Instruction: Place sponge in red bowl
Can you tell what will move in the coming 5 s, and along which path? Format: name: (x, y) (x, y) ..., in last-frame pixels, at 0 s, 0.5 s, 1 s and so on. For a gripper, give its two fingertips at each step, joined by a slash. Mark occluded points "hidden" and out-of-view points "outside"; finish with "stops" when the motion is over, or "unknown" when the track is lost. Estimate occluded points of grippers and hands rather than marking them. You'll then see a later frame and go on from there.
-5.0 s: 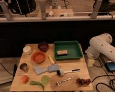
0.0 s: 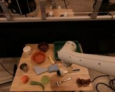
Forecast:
robot's right gripper: (70, 72)/(62, 60) (67, 73)/(58, 61) (64, 73)/(55, 63) (61, 71)/(55, 64) (60, 69)/(55, 64) (60, 72)/(52, 62) (58, 73)/(51, 62) (56, 75)/(50, 64) (56, 76)/(49, 65) (54, 76)/(48, 65) (54, 76)/(49, 65)

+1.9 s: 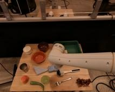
blue rectangular sponge: (53, 68) (53, 68) (53, 68) (53, 68) (53, 68) (53, 68) (53, 68) (53, 68) (53, 67) (52, 66) (52, 65)
robot's right gripper: (60, 69)/(56, 64) (60, 72)/(52, 62) (58, 73)/(51, 62) (57, 75)/(50, 64) (56, 76)/(50, 65) (54, 76)/(48, 65) (54, 76)/(48, 65) (53, 75)/(49, 65) (54, 75)/(50, 65) (55, 75)/(52, 65) (54, 72)/(53, 68)

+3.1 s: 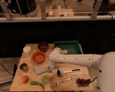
blue rectangular sponge: (53, 68) (53, 67) (53, 66) (52, 66) (52, 65) (52, 64) (51, 63) (51, 62) (51, 61) (51, 60) (50, 59)
black and white dish brush: (67, 72) (67, 72) (67, 72) (68, 73) (68, 73) (68, 73) (68, 73) (68, 73) stops
robot's right gripper: (54, 76)/(49, 65) (53, 75)/(49, 65) (55, 75)/(51, 65) (55, 74)/(52, 66) (54, 71)/(54, 69) (54, 71)/(54, 70) (54, 69)/(54, 68) (54, 67)/(53, 66) (54, 65)/(53, 63) (52, 63)/(51, 61) (50, 60)/(50, 59)

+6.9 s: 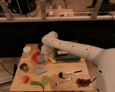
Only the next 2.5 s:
blue rectangular sponge: (42, 58) (41, 57) (39, 56) (37, 56) (36, 56) (36, 55)
robot's right gripper: (43, 59)/(43, 58) (42, 58)/(42, 57) (40, 57)/(39, 56) (38, 56)/(37, 56) (38, 57)/(37, 56) (39, 58)/(34, 53)

